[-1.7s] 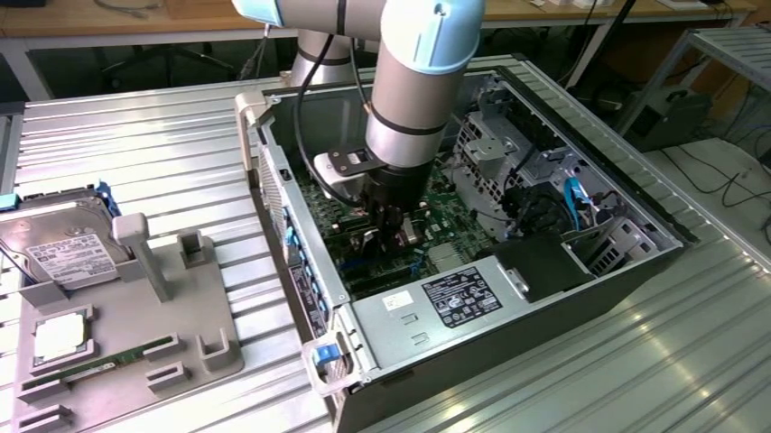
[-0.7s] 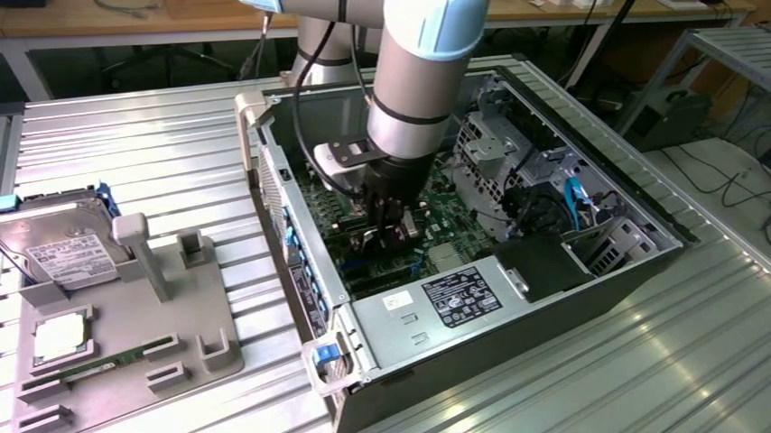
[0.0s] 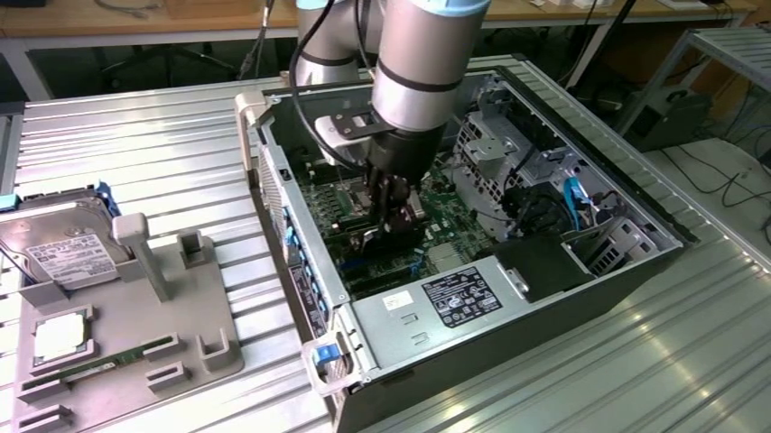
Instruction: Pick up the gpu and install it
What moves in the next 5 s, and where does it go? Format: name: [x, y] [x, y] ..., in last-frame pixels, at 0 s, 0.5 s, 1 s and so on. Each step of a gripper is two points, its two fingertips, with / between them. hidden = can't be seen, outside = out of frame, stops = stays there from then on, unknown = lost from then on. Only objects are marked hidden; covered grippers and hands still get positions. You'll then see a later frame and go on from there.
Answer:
gripper: [378, 220]/[386, 235] [380, 209]/[389, 225] [382, 212]/[387, 222] [384, 217]/[385, 217] [384, 217]/[385, 217] [384, 217]/[385, 217] [383, 217]/[384, 217] [376, 219]/[376, 219] [365, 223]/[365, 223] [360, 225]/[361, 225] [356, 226]/[356, 226]

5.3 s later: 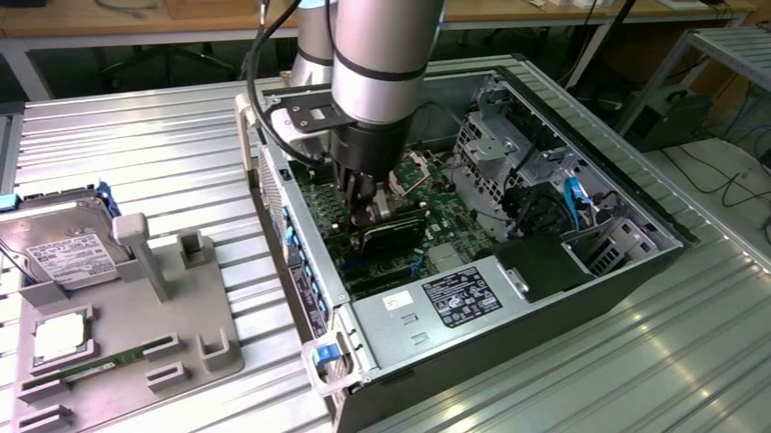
gripper: [354, 227]/[354, 228] [350, 230]/[350, 230] [348, 231]/[348, 232] [347, 232]/[347, 233] [345, 234]/[345, 235] [343, 238]/[343, 239] [343, 238]/[343, 238] [344, 230]/[344, 231] [343, 228]/[343, 228] [341, 228]/[341, 229] [335, 228]/[335, 229]

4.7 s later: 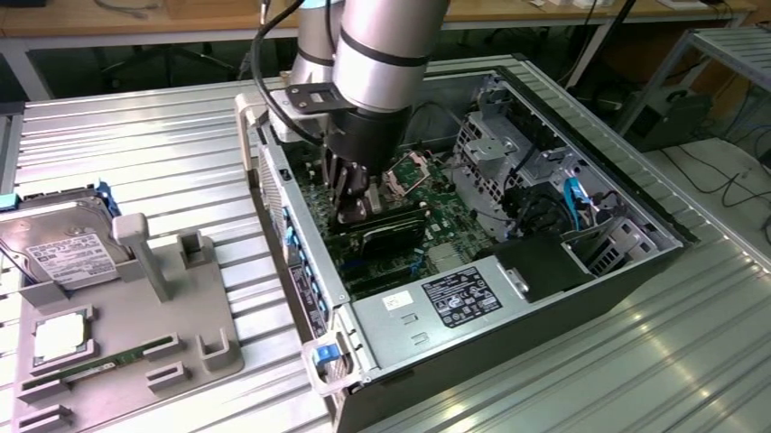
gripper: [338, 228]/[338, 229] [334, 228]/[334, 228] [332, 226]/[332, 227] [328, 224]/[328, 224] [321, 224]/[321, 224] [319, 228]/[319, 229] [319, 230]/[320, 230] [330, 228]/[330, 228] [342, 229]/[343, 229] [354, 230]/[355, 230] [366, 231]/[366, 231]

